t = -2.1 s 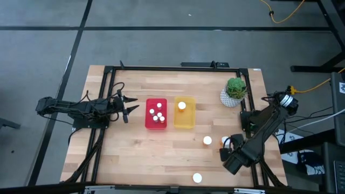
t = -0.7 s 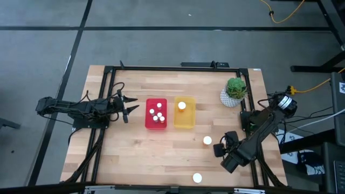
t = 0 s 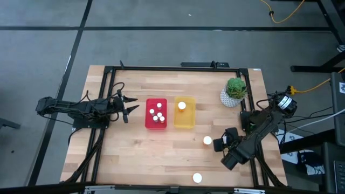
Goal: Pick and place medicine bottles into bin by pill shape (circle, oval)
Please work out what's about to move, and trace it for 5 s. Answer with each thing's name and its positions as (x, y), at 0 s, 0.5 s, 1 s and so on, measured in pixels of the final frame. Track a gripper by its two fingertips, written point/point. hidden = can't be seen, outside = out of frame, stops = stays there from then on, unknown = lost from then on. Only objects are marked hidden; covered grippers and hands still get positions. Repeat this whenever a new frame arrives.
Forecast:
amber pill bottle with white cap: (225, 142) (225, 142) hidden hidden hidden hidden hidden hidden hidden (188, 112) (188, 112)
robot's right gripper: (221, 140)/(232, 139) (220, 140)/(231, 139) (221, 141)/(228, 140) (219, 131)/(226, 130) (196, 116)/(202, 113) (186, 114)/(192, 109) (185, 114)/(189, 109) (185, 113)/(191, 108) (182, 111)/(188, 105) (194, 130)/(201, 123) (210, 148)/(217, 143)

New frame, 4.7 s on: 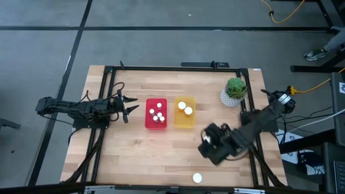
robot's right gripper: (201, 140)/(208, 133) (214, 151)/(221, 146) (218, 155)/(225, 151) (217, 160)/(224, 156) (214, 159)/(222, 155) (206, 152)/(218, 146) (204, 147)/(217, 142) (202, 142)/(215, 138) (202, 142)/(211, 138) (203, 140)/(210, 138) (192, 126)/(198, 121)

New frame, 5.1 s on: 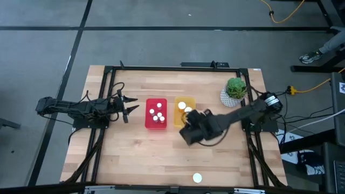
robot's right gripper: (187, 123)/(193, 118) (177, 119)/(183, 114) (177, 119)/(183, 114) (177, 121)/(183, 114) (192, 140)/(199, 133) (203, 171)/(208, 162) (205, 190)/(207, 183) (206, 185)/(208, 180) (207, 183)/(210, 174) (207, 183)/(211, 173) (207, 184)/(208, 168)

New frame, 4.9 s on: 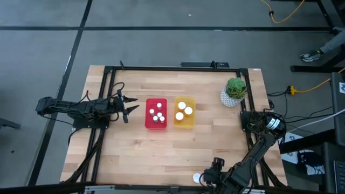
amber pill bottle with white cap: (197, 178) hidden hidden hidden hidden hidden hidden hidden hidden (193, 116) (191, 119)
robot's right gripper: (208, 184)/(210, 170) (199, 186)/(199, 169) (197, 186)/(195, 169) (196, 185)/(195, 169) (195, 184)/(195, 169) (192, 177)/(193, 169) (185, 156)/(188, 149) (186, 125)/(191, 119) (187, 117)/(192, 111) (188, 118)/(193, 113) (185, 122)/(190, 117)

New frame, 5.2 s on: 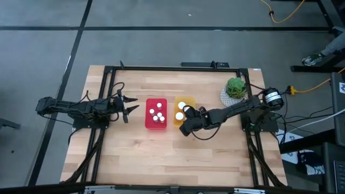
robot's right gripper: (184, 122)/(189, 117) (183, 122)/(189, 117) (183, 123)/(190, 116) (181, 123)/(187, 115) (176, 123)/(179, 111) (178, 121)/(179, 109) (198, 115)/(199, 104) (209, 114)/(210, 104) stops

